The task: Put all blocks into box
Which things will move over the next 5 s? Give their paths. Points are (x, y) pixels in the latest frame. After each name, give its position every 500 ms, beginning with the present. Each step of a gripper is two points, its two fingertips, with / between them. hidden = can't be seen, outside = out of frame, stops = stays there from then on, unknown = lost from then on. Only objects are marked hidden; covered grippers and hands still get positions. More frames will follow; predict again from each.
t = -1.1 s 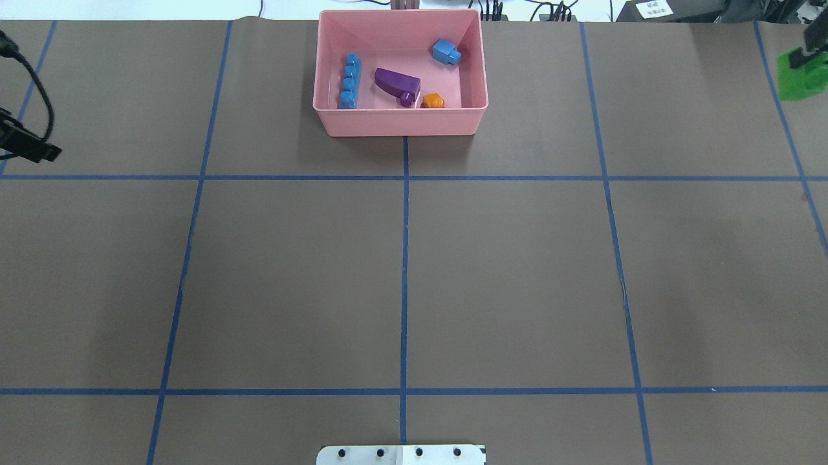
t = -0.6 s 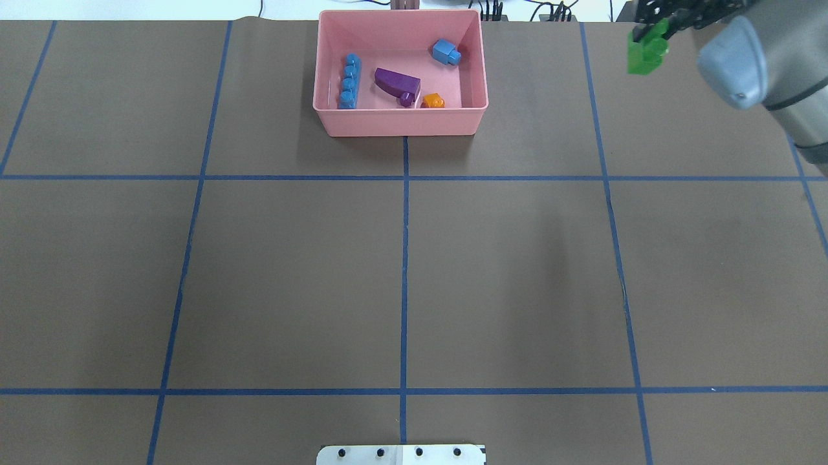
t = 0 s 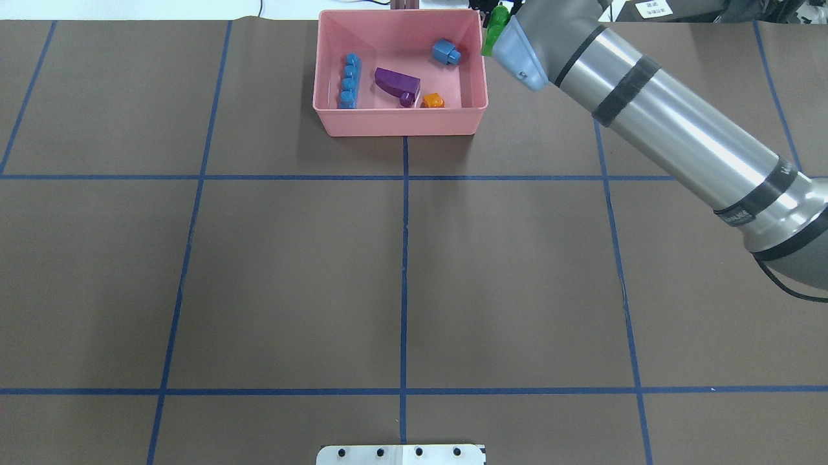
green block: (497, 31) (456, 56) (453, 76) stops
robot's right gripper: (468, 27)/(486, 30) (446, 48)/(462, 52) (438, 45)/(481, 52) (506, 41)/(557, 41) (657, 45)/(709, 37) outside outside outside outside outside outside

